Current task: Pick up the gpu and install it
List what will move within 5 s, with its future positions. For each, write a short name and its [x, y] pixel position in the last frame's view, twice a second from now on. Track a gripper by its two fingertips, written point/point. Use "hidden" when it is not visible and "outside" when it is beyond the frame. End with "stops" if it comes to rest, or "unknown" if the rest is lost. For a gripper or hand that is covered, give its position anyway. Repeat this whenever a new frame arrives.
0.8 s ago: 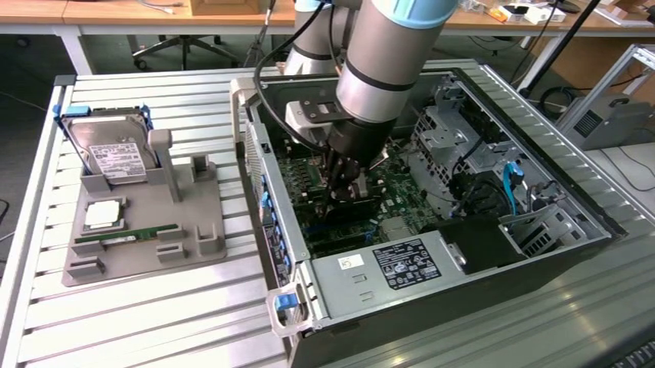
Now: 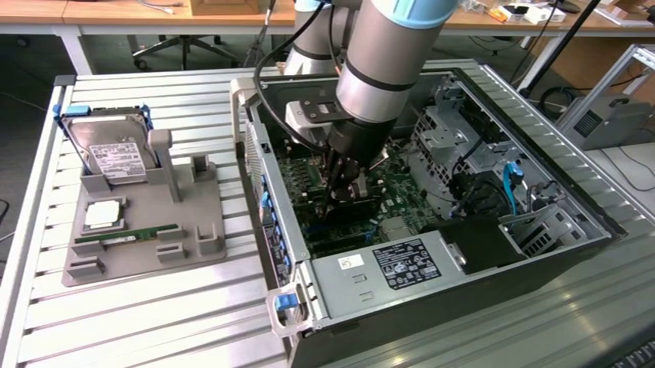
gripper: [329, 202]/[329, 202] [330, 198]/[330, 199] [329, 196]/[329, 196] [322, 197]/[322, 197] [309, 199]/[309, 200] [300, 201]/[301, 201] [295, 202]/[295, 202] [293, 202]/[294, 202] stops

